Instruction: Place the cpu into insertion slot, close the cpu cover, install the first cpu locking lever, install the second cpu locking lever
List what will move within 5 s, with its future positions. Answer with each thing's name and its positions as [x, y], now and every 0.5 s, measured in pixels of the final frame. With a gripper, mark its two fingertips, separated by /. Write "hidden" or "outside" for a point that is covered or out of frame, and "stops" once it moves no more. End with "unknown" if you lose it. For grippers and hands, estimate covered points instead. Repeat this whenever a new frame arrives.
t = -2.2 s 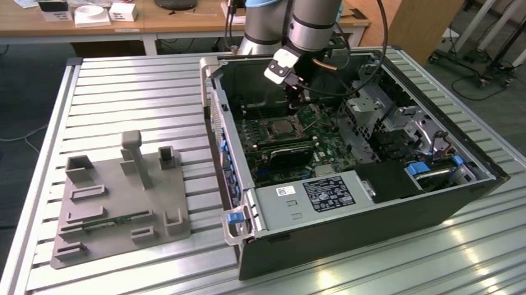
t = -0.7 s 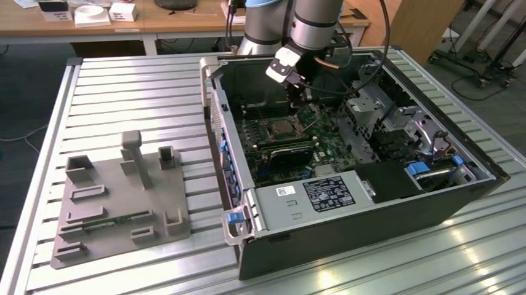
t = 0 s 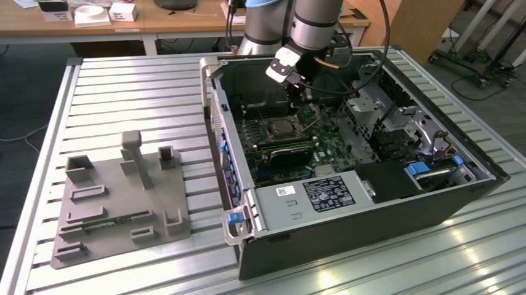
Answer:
gripper: [292, 113]/[292, 113] [292, 113]/[292, 113] [293, 113]/[293, 112] [295, 112]/[295, 112] [296, 112]/[296, 112] [296, 111]/[296, 111] [298, 111]/[298, 111] [302, 110]/[302, 110] [303, 108]/[303, 108] [304, 108]/[304, 108] [307, 107]/[307, 107]

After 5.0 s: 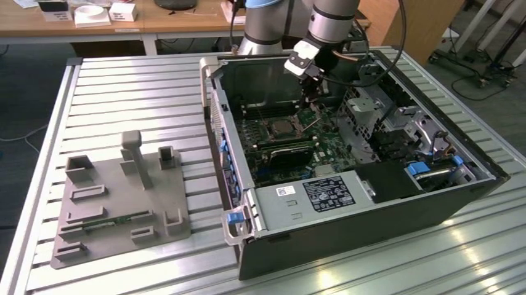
gripper: [307, 107]/[307, 107] [308, 106]/[308, 106] [310, 105]/[310, 105] [312, 105]/[312, 105] [312, 105]/[312, 105] [312, 105]/[312, 105] [312, 105]/[312, 105] [313, 105]/[313, 105] [316, 104]/[316, 104] [319, 104]/[319, 104] [323, 104]/[323, 104]

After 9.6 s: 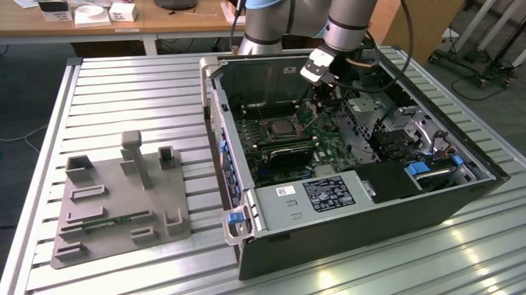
metal cpu socket cover: [307, 116] [306, 116] [305, 116] [304, 115] [302, 115] [301, 115] [299, 115] [298, 115] [295, 116] [290, 121] [285, 125]
gripper: [319, 112]/[319, 111] [317, 112]/[317, 112] [315, 112]/[315, 112] [314, 112]/[314, 112] [312, 112]/[312, 112] [310, 113]/[310, 112] [308, 113]/[308, 113] [307, 113]/[306, 113] stops

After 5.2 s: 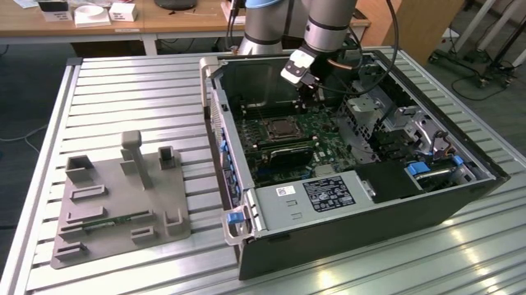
gripper: [304, 113]/[304, 113] [304, 113]/[304, 113] [303, 113]/[303, 113] [300, 114]/[300, 114] [295, 114]/[295, 114] [290, 115]/[290, 115] [285, 116]/[285, 116] stops

